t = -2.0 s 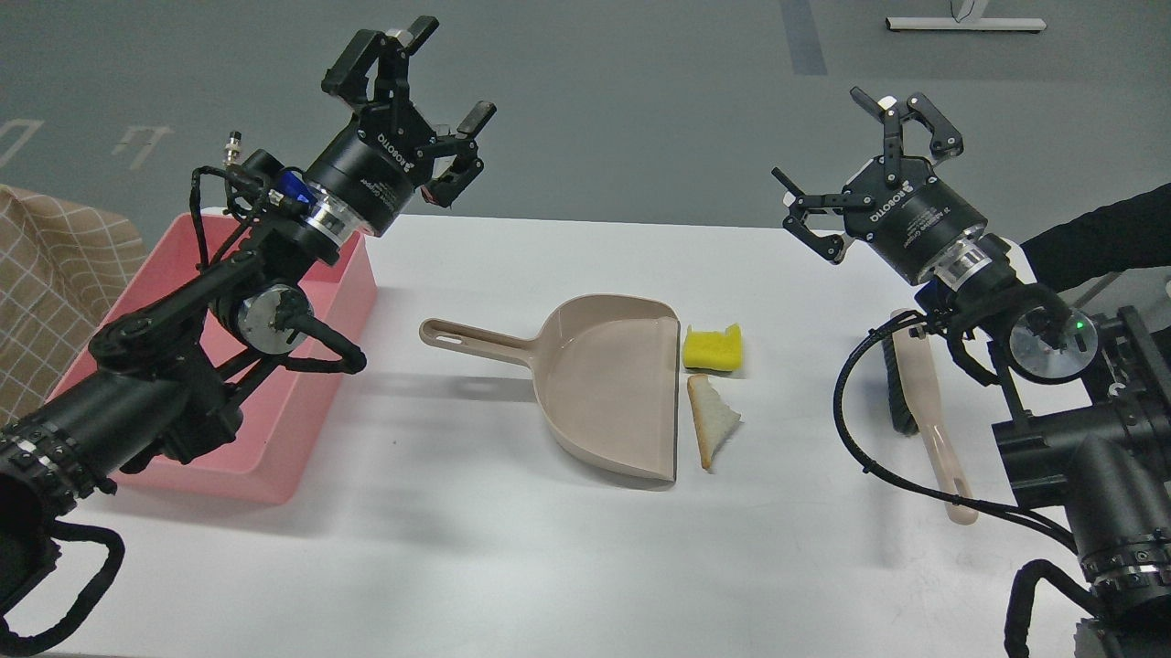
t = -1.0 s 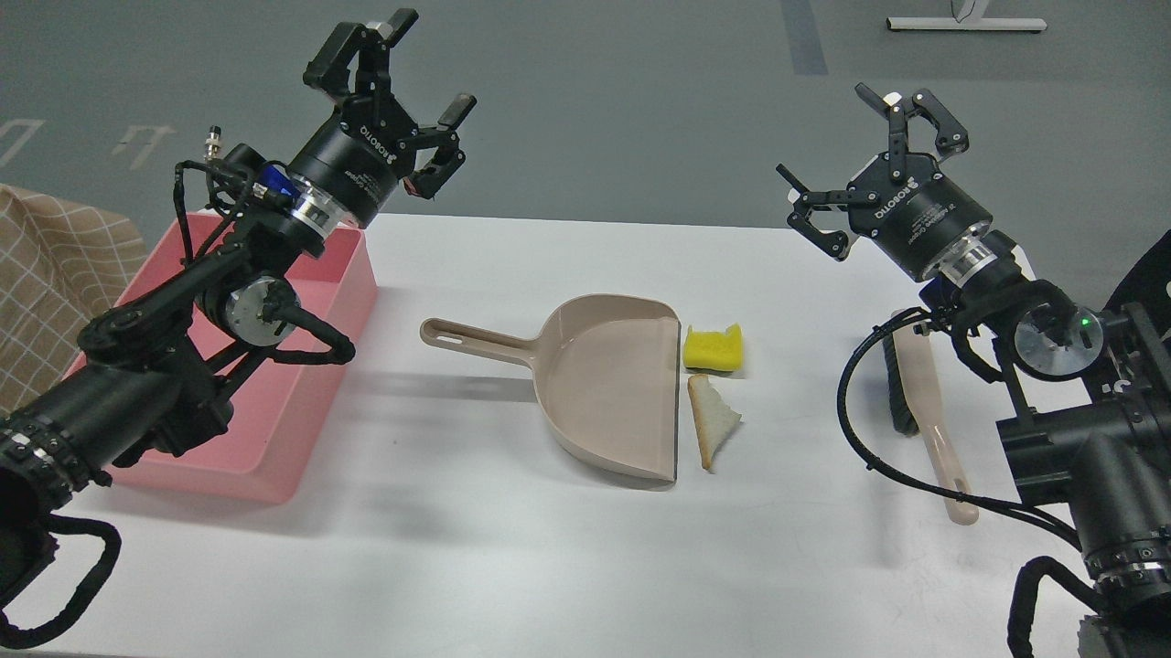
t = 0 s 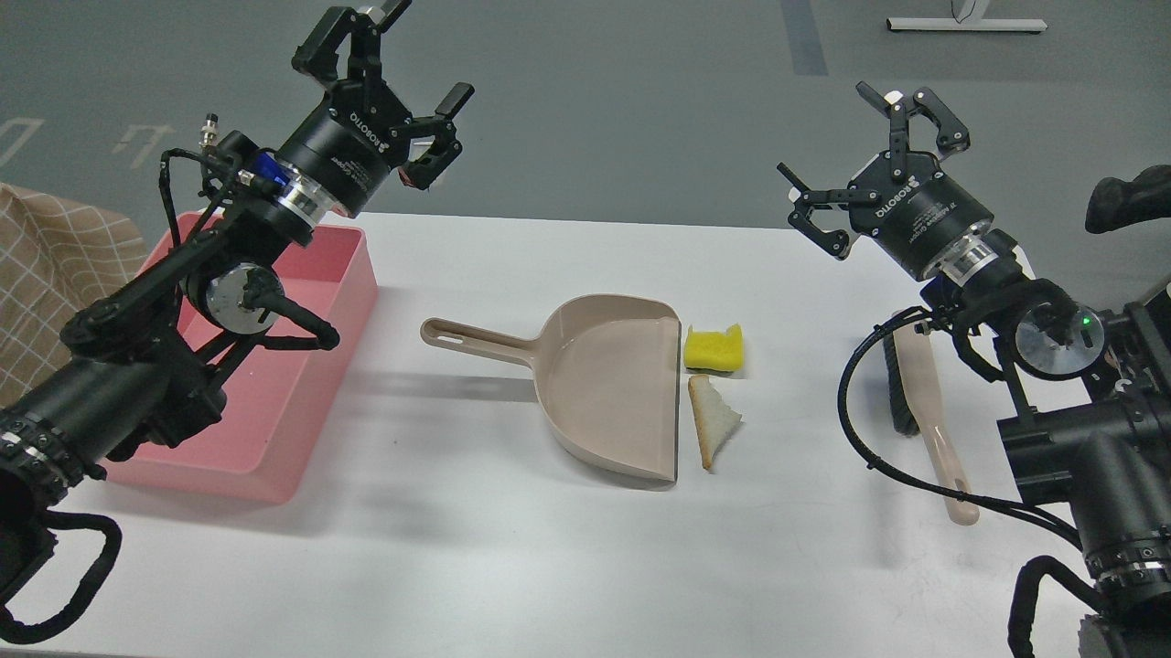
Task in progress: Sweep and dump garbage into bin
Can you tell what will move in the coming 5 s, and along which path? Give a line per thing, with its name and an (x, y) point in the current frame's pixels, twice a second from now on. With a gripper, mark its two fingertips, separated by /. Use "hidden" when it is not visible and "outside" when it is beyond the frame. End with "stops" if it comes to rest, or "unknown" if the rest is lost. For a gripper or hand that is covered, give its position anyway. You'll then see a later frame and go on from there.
robot's left gripper: outside/(471, 83) outside/(479, 83) (477, 43)/(511, 122) (468, 156)/(480, 215) (482, 271)/(481, 317) (487, 330)/(473, 371) (479, 334)/(462, 375) (469, 319)/(450, 359) (479, 313)/(460, 351) (484, 308)/(466, 341) (487, 309)/(471, 337)

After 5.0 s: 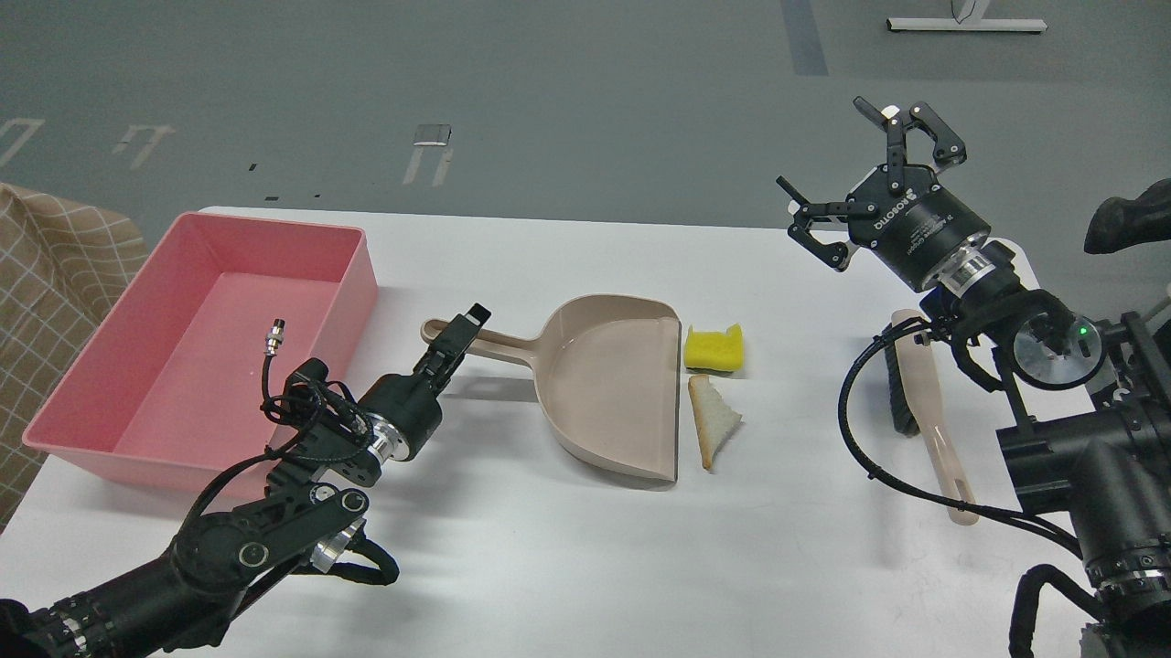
robot's left gripper: (487, 309)/(472, 337) (490, 311)/(478, 334) (490, 322)/(484, 332) (488, 320)/(488, 320) (496, 308)/(496, 308) (494, 307)/(494, 307) (490, 297)/(490, 297) (493, 292)/(493, 292) stops
robot's right gripper: (860, 100)/(787, 172) (861, 99)/(787, 171) (861, 98)/(787, 170) (861, 99)/(788, 171) (861, 96)/(788, 168) (865, 104)/(808, 187) (856, 151)/(855, 235) (878, 201)/(916, 265) (891, 256)/(946, 304) (933, 340)/(997, 382) (939, 393)/(1007, 432)

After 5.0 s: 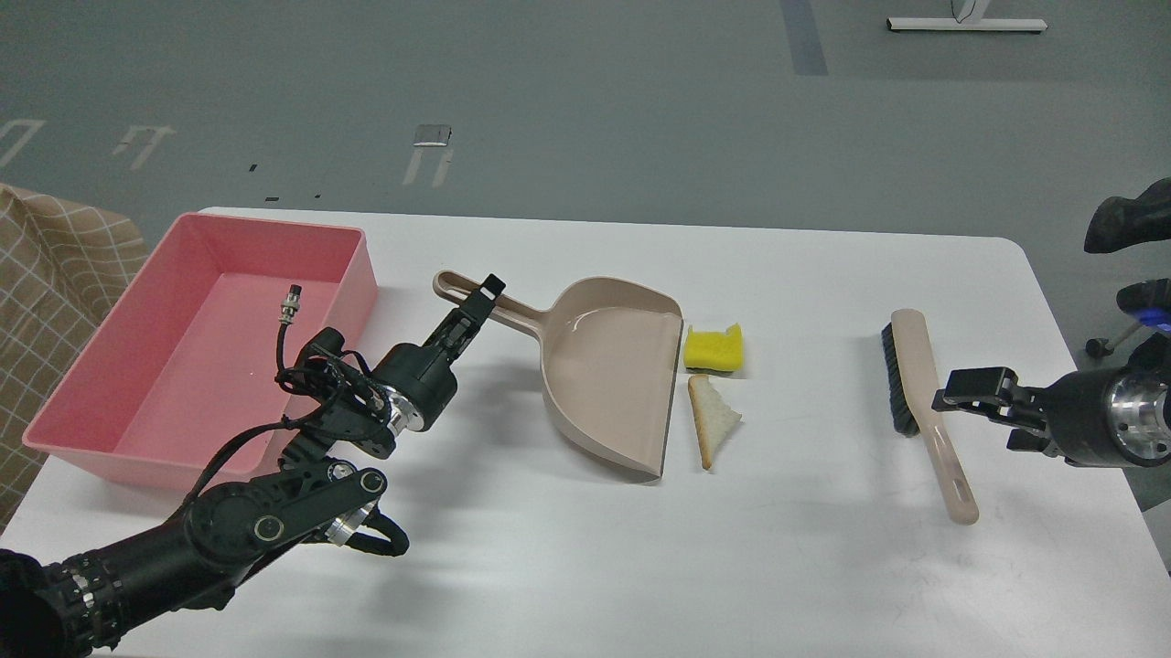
beige hand brush: (922, 402) (922, 402) (922, 402) (927, 399) (910, 384) (854, 366) (830, 410) (769, 421) (718, 415) (678, 402) (638, 391)
yellow sponge piece: (714, 349) (714, 349) (714, 349) (714, 349) (714, 349) (714, 349) (711, 349) (705, 349) (593, 365) (607, 384) (583, 381)
triangular bread slice: (712, 420) (712, 420) (712, 420) (712, 420) (712, 420) (712, 420) (712, 420) (712, 420) (702, 419) (675, 416) (651, 407)
robot's right gripper: (938, 398)/(1006, 438) (920, 432)/(978, 464) (923, 463)/(959, 482) (938, 474)/(946, 477) (922, 430)/(922, 430) (863, 437)/(863, 437) (854, 485)/(854, 485) (791, 492)/(791, 492) (713, 493)/(713, 493) (678, 476)/(678, 476) (635, 470)/(635, 470)

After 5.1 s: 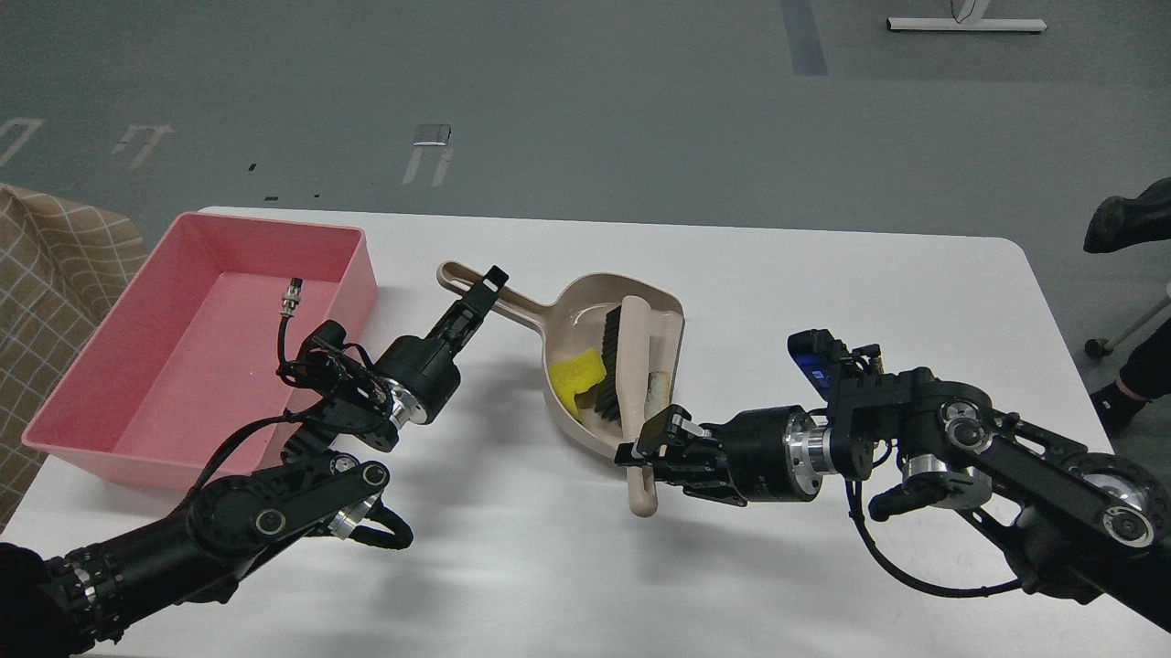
beige dustpan: (598, 360) (598, 360) (594, 355) (593, 337) (584, 282) (534, 232) (500, 200) (424, 167) (346, 177) (323, 187) (338, 195)
beige hand brush: (631, 389) (604, 360) (623, 313) (668, 246) (764, 190) (825, 196) (836, 226) (833, 234) (837, 242) stops
yellow sponge piece: (578, 380) (576, 367) (609, 365) (619, 344) (614, 286) (565, 236) (529, 203) (457, 176) (379, 190) (358, 202) (374, 212)
triangular bread slice: (648, 406) (641, 413) (656, 421) (660, 395) (662, 329) (618, 272) (586, 242) (524, 218) (487, 316) (462, 348) (439, 334)
robot's left gripper: (502, 277)/(502, 277) (501, 273)/(501, 273) (495, 274)/(495, 274) (489, 270)/(489, 270) (477, 225)/(477, 225) (415, 182)/(415, 182) (371, 145)/(371, 145) (280, 101)/(280, 101) (187, 89)/(187, 89) (135, 108)/(135, 108) (171, 121)/(171, 121)
robot's right gripper: (628, 465)/(628, 465) (595, 437)/(595, 437) (617, 396)/(617, 396) (655, 331)/(655, 331) (739, 273)/(739, 273) (803, 273)/(803, 273) (816, 301)/(816, 301) (812, 308)/(812, 308) (817, 315)/(817, 315) (811, 317)/(811, 317) (809, 320)/(809, 320)

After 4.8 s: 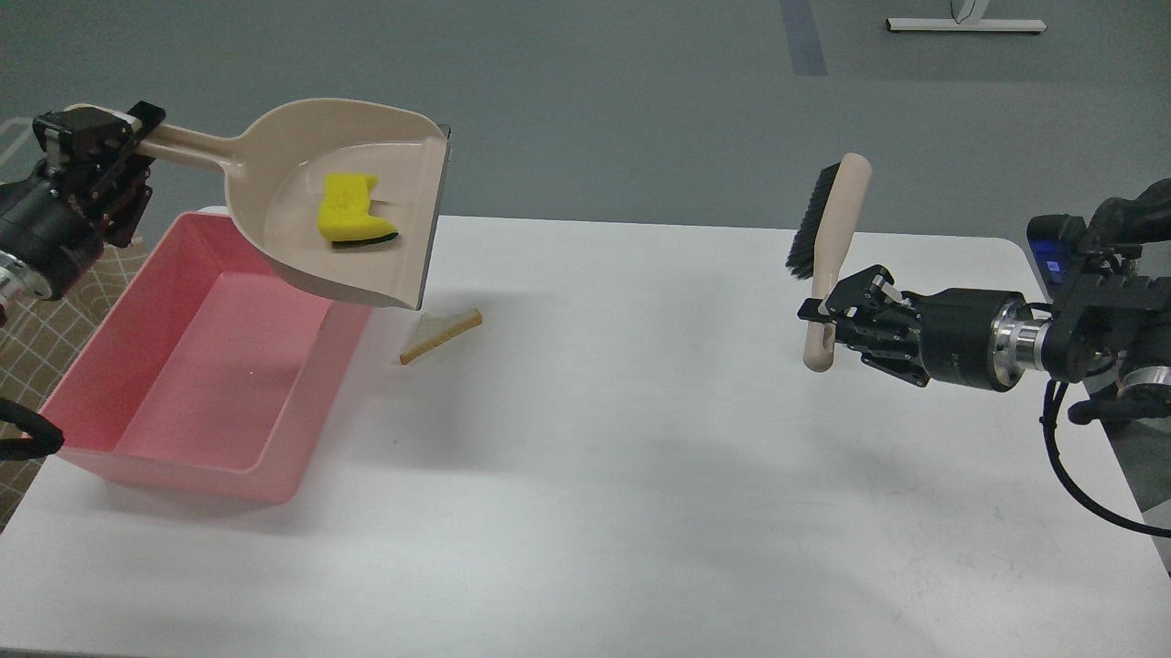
beige dustpan: (318, 194) (382, 197) (499, 248) (573, 323) (586, 347) (589, 349) (599, 355) (601, 362) stops
beige hand brush: (829, 245) (843, 252) (878, 283) (880, 333) (877, 353) (855, 370) stops
yellow sponge piece: (355, 210) (415, 216) (523, 268) (583, 351) (598, 372) (606, 372) (621, 376) (629, 382) stops
robot's left gripper: (160, 118)/(160, 118) (224, 127)/(224, 127) (358, 169)/(358, 169) (457, 245)/(457, 245) (474, 273)/(474, 273) (487, 286)/(487, 286) (490, 265)/(485, 314) (504, 279)/(499, 328) (502, 314)/(491, 360) (499, 338)/(488, 384) (489, 334)/(482, 383)
robot's right gripper: (808, 318)/(808, 318) (822, 326)/(822, 326) (857, 354)/(857, 355) (862, 400)/(867, 405) (858, 416)/(866, 424) (849, 421)/(881, 452) (853, 389)/(904, 441) (880, 302)/(926, 358) (873, 163)/(906, 230) (857, 127)/(880, 202) (828, 141)/(847, 216)

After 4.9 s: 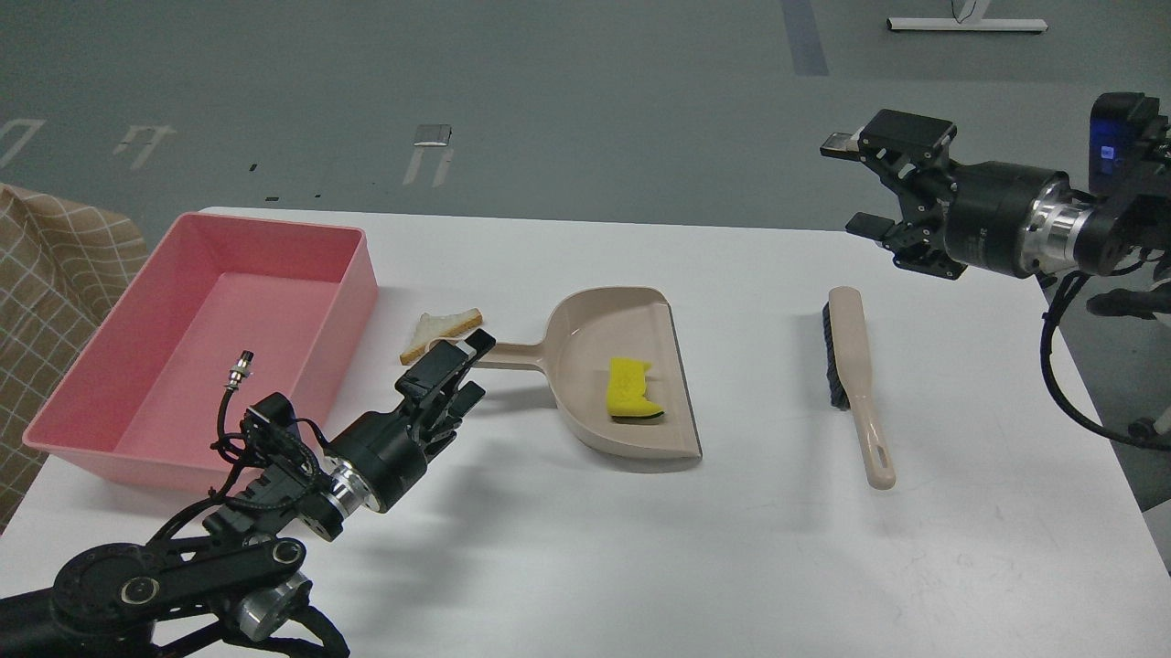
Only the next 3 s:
robot's left gripper: (492, 339)/(484, 387) (450, 238)/(445, 287) (396, 37)/(407, 107) outside outside outside/(517, 63) outside/(515, 64)
robot's right gripper: (833, 143)/(854, 218) (832, 113)/(842, 195) (884, 18)/(849, 120) outside/(897, 28) outside/(812, 75) (891, 37)/(803, 111) (891, 43)/(803, 116)

